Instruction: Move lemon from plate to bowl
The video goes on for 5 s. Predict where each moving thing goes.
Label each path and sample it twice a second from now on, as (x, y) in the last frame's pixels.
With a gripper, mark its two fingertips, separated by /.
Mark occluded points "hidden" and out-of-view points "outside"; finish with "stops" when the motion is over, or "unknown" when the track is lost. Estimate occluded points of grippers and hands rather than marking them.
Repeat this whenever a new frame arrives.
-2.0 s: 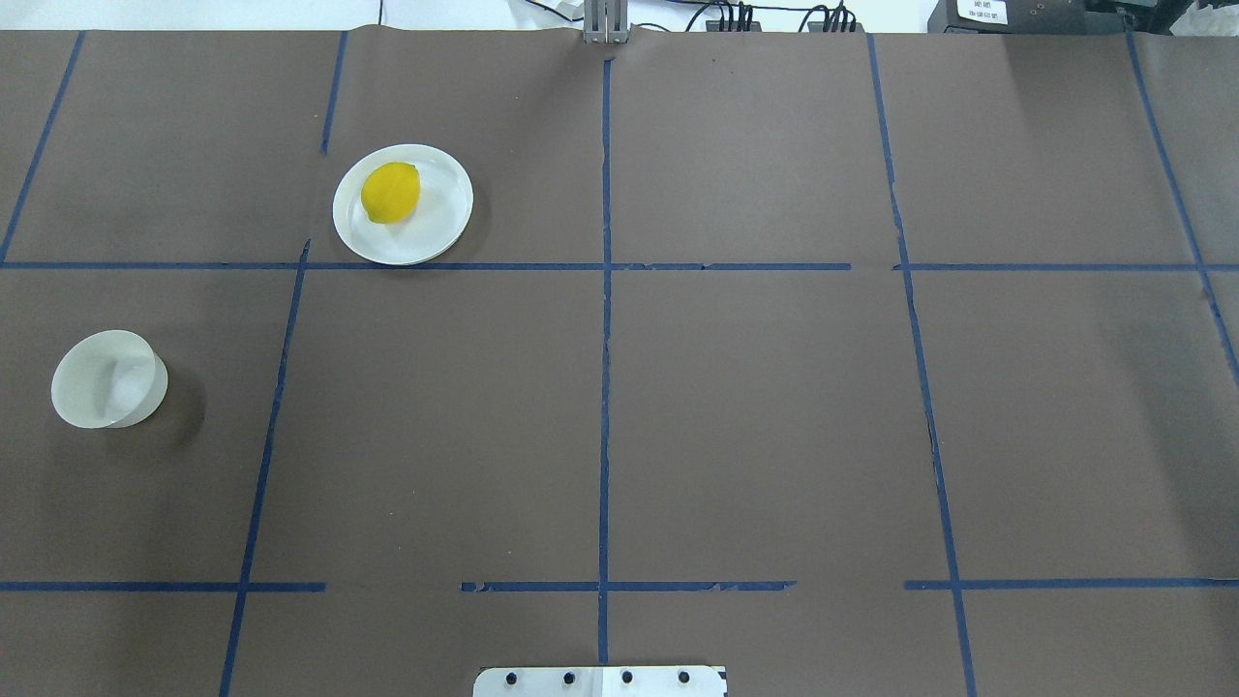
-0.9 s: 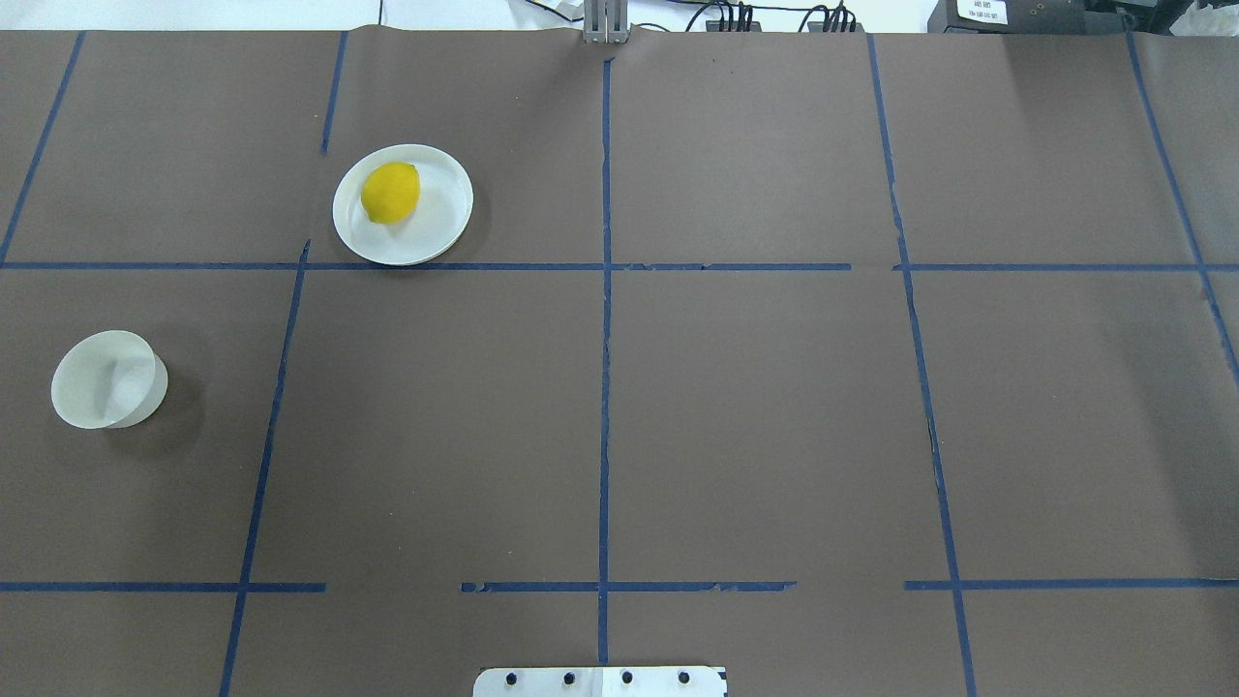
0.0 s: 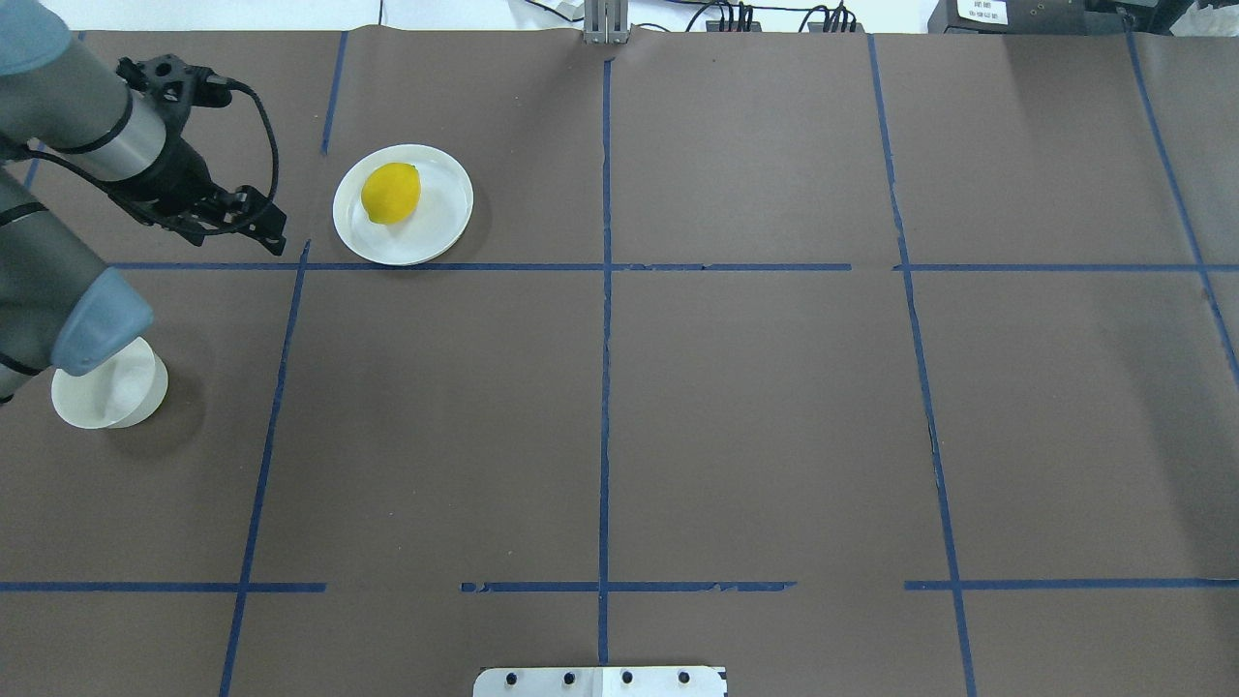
yellow lemon: (391, 192) (391, 192) (391, 192) (390, 190) (388, 187) (385, 183) (366, 171) (276, 200) (164, 275) (97, 330) (82, 348)
robot's left gripper: (201, 238)/(274, 247) (289, 206)/(359, 212) (326, 183)/(392, 186) (345, 189)/(409, 192) (359, 194)/(422, 197) (363, 197)/(423, 200) (350, 176)/(396, 178) (263, 199)/(315, 201) (140, 282)/(195, 284) (70, 340)/(124, 339) (63, 355)/(117, 354)

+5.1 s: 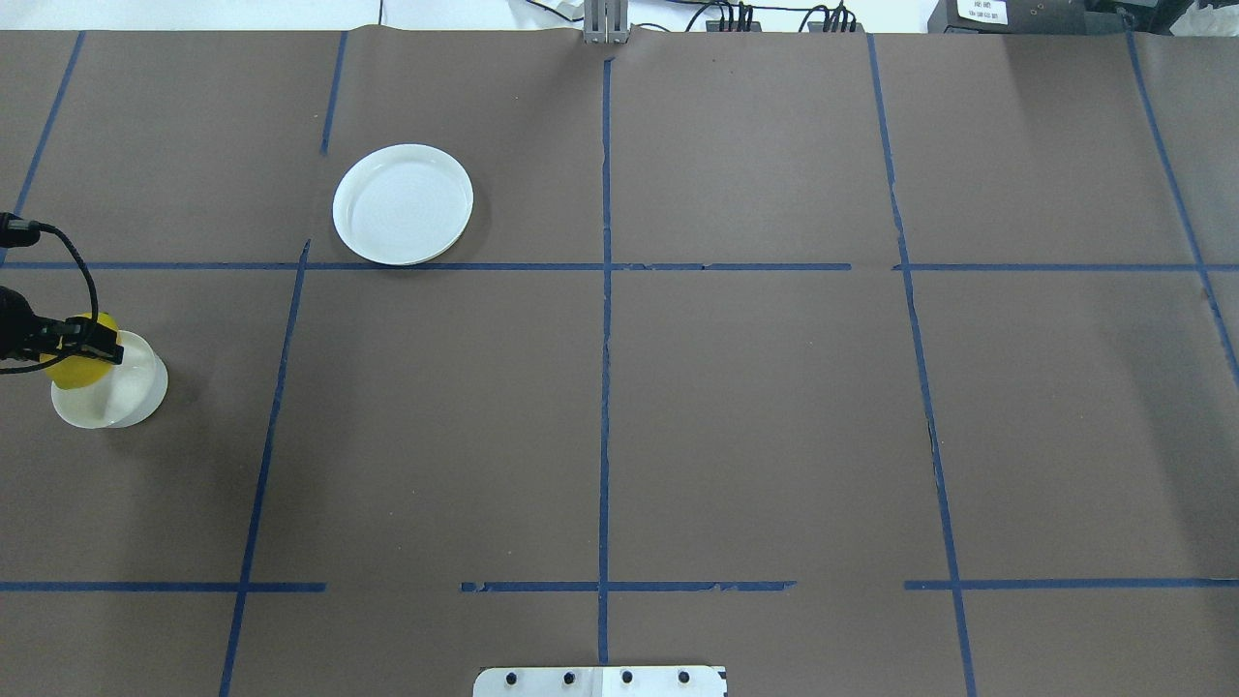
yellow lemon: (81, 350) (115, 376) stops
robot's left gripper: (63, 357)/(117, 356) (50, 356)/(124, 355) (70, 341)/(142, 342) (5, 276)/(78, 285) outside outside outside outside outside stops

